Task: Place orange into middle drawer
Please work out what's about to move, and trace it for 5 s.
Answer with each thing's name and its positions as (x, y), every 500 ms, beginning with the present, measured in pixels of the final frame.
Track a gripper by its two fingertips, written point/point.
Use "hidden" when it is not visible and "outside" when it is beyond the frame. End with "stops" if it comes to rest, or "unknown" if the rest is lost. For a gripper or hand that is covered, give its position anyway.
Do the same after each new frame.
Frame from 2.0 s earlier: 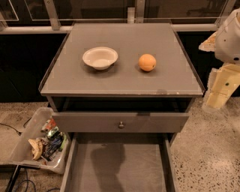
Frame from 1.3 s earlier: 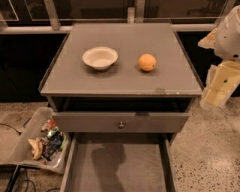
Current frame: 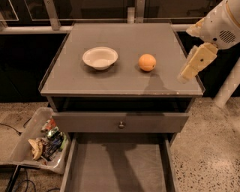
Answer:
orange: (147, 63) (147, 63) (147, 63) (147, 63) (147, 63) (147, 63) (147, 63) (148, 62) (149, 62) (150, 61) (154, 58)
robot gripper with yellow fingers: (181, 80)/(187, 31) (170, 73)/(184, 30) (160, 66)/(180, 32) (152, 64)/(173, 36) (144, 65)/(166, 40) (140, 69)/(162, 44) (137, 72)/(158, 46) (139, 70)/(155, 50) (141, 68)/(153, 52) (143, 67)/(151, 54) (147, 63)/(155, 51)

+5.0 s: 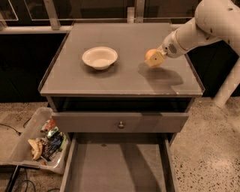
orange: (154, 58) (163, 56) (174, 57) (178, 75) (174, 102) (169, 107) (154, 123) (146, 136) (139, 149) (140, 146) (138, 145)
robot gripper with yellow fingers: (147, 63)/(155, 51) (156, 62)/(163, 48) (167, 67)/(174, 48) (170, 84)/(178, 64) (167, 111)/(175, 92) (161, 116)/(169, 97) (147, 131)/(155, 114) (140, 144)/(148, 128) (132, 157)/(141, 141) (133, 153)/(142, 138) (131, 152)/(141, 137)

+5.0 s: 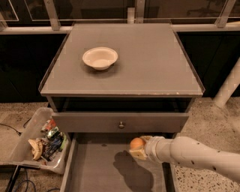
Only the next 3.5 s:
orange: (138, 145) (135, 150) (132, 155) (129, 160) (127, 161) stops
robot gripper with yellow fingers: (131, 152)/(141, 137) (129, 157)/(138, 142) (127, 163)/(135, 148) (124, 168)/(132, 153) (123, 169)/(130, 154) (122, 169)/(130, 154) (122, 169)/(130, 154) (120, 177)/(133, 150)

